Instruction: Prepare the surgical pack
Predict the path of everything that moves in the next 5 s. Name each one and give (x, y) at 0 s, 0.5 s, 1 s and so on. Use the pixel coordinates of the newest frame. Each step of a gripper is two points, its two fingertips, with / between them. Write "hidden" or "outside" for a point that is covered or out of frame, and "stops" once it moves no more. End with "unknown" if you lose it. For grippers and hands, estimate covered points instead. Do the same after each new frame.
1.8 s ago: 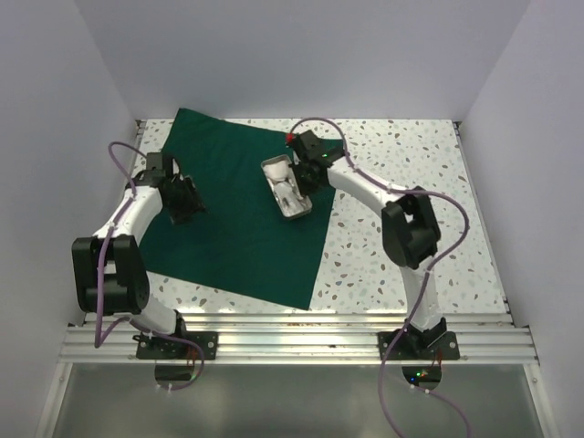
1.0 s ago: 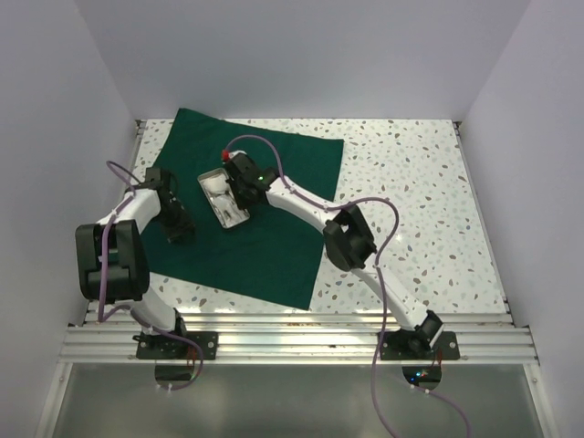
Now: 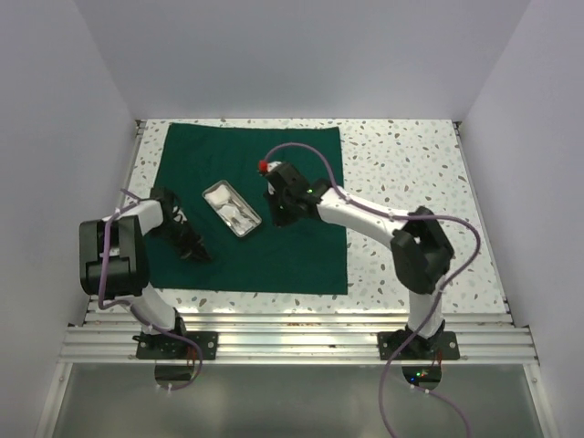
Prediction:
dark green surgical drape: (250, 209) (259, 213) (264, 211) (279, 211) (292, 211) stops
metal instrument tray: (232, 208) (251, 214) (255, 207) (272, 207) (285, 211) (286, 211) (286, 211) (279, 209) stops
robot's left gripper: (209, 260)/(211, 259) (254, 269)/(260, 265) (228, 194)/(234, 190) (208, 214)/(213, 211) (234, 227)/(239, 224) (201, 226)/(207, 222) (194, 218)/(200, 214) (191, 205)/(198, 201) (190, 205)/(201, 199) (186, 208)/(198, 201) (183, 226)/(195, 218)
robot's right gripper: (275, 223)/(275, 223) (328, 247)/(328, 247) (338, 210)/(338, 210) (365, 208)/(365, 208) (367, 204)/(367, 204) (344, 215)/(344, 215) (325, 221)/(325, 221) (313, 218)/(313, 218) (327, 210)/(330, 209) (286, 259)/(306, 237) (269, 328)/(277, 309)

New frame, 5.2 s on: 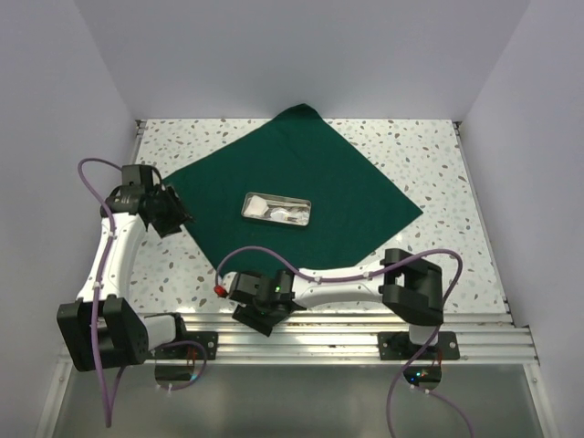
dark green surgical drape: (289, 211) (289, 211) (289, 211) (289, 211) (291, 200) (293, 189) (293, 187) stops
robot's left gripper: (181, 229)/(194, 220) (181, 231)/(194, 223) (183, 235)/(195, 227) (183, 235)/(196, 227) (184, 236)/(196, 227) (185, 234)/(198, 225) (189, 234)/(201, 225) (189, 234)/(201, 226) (192, 235)/(204, 227) (203, 209)/(212, 201) (227, 195)/(229, 193)
robot's right gripper: (261, 328)/(269, 310) (260, 329)/(266, 316) (255, 321)/(263, 306) (258, 316)/(262, 309) (271, 278)/(271, 278) (275, 180)/(275, 180) (287, 173)/(287, 173) (282, 154)/(282, 154) (289, 170)/(291, 169) (292, 169)/(314, 161) (310, 188)/(310, 188)

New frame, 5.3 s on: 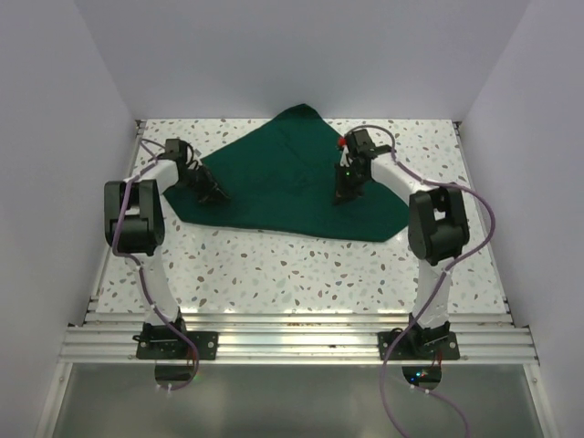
robot's left gripper: (226, 200)/(229, 197) (227, 213)/(231, 210) (218, 206)/(226, 201) (207, 202)/(215, 196) (192, 205)/(203, 198) (167, 209)/(178, 198) (165, 218)/(176, 207) (165, 220)/(175, 209) (161, 222)/(173, 210) (164, 225)/(175, 212) (174, 213)/(174, 213)
robot's right gripper: (334, 204)/(334, 204) (358, 213)/(358, 213) (337, 193)/(355, 194) (274, 154)/(292, 149) (281, 170)/(295, 166) (281, 171)/(295, 166) (285, 174)/(289, 173) (285, 164)/(285, 164) (291, 159)/(291, 159) (287, 164)/(292, 163) (278, 164)/(303, 160)

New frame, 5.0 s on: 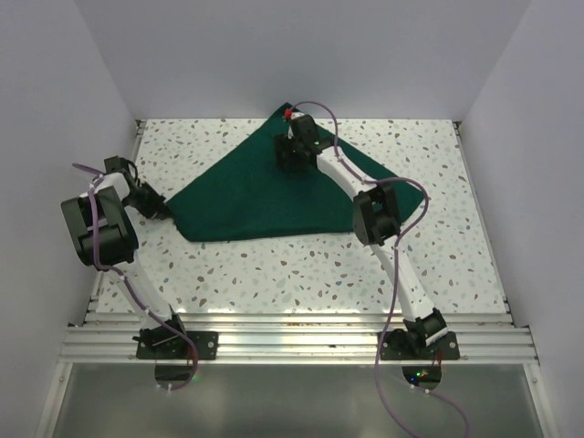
dark green surgical drape: (290, 184) (298, 182) (310, 182) (316, 182) stops
robot's left gripper: (174, 214)/(174, 214) (188, 183)/(188, 183) (255, 165)/(255, 165) (293, 177)/(293, 177) (306, 180)/(306, 180) (310, 191)/(312, 190) (293, 185)/(299, 183) (272, 223)/(272, 223) (269, 220)/(271, 220) (263, 205)/(268, 204) (258, 206)/(262, 205)
robot's right gripper: (278, 164)/(300, 161) (321, 157)/(349, 155) (351, 194)/(378, 198) (358, 211)/(360, 211) (358, 216)/(358, 216) (357, 216)/(357, 216) (342, 202)/(343, 202) (296, 193)/(296, 193) (328, 197)/(329, 198) (399, 189)/(418, 201) (406, 195)/(425, 207)

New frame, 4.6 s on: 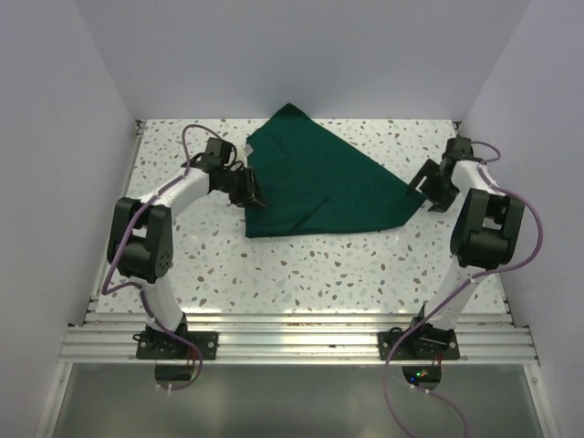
dark green surgical drape: (316, 181) (316, 181) (314, 181) (303, 178) (293, 177) stops
robot's left gripper: (263, 206)/(267, 204) (257, 206)/(261, 205) (256, 207)/(260, 205) (235, 205)/(239, 203) (232, 226)/(236, 223) (235, 226)/(240, 223) (235, 227)/(240, 224) (233, 203)/(240, 198) (252, 191)/(254, 189) (257, 200)/(260, 198) (262, 176)/(265, 173)
robot's right gripper: (408, 195)/(427, 209) (407, 192)/(424, 203) (412, 195)/(413, 195) (371, 174)/(371, 174) (268, 164)/(268, 164) (251, 179)/(251, 179) (263, 175)/(263, 175) (268, 188)/(283, 190) (304, 206)/(304, 206) (324, 222)/(324, 222) (301, 168)/(302, 168)

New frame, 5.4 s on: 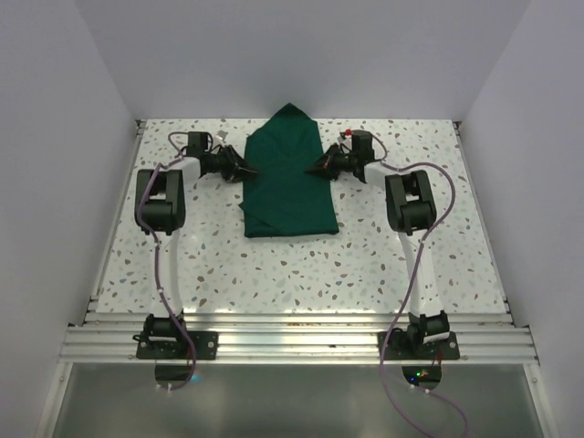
dark green surgical drape: (288, 176) (288, 176) (288, 176) (288, 176) (288, 176) (288, 176) (288, 177) (289, 186) (290, 195) (290, 204) (291, 210)
robot's left gripper: (255, 175)/(257, 172) (253, 165)/(254, 161) (258, 153)/(260, 149) (248, 146)/(251, 140) (238, 144)/(243, 137) (251, 144)/(254, 140) (251, 141)/(251, 141) (250, 136)/(250, 136) (251, 164)/(251, 164) (248, 201)/(248, 201) (240, 205)/(249, 201)
robot's right gripper: (306, 172)/(307, 172) (311, 156)/(312, 157) (315, 146)/(316, 148) (317, 140)/(321, 145) (319, 136)/(329, 143) (309, 137)/(315, 141) (315, 138)/(315, 138) (315, 133)/(315, 133) (320, 159)/(320, 159) (325, 201)/(326, 201) (321, 197)/(340, 205)

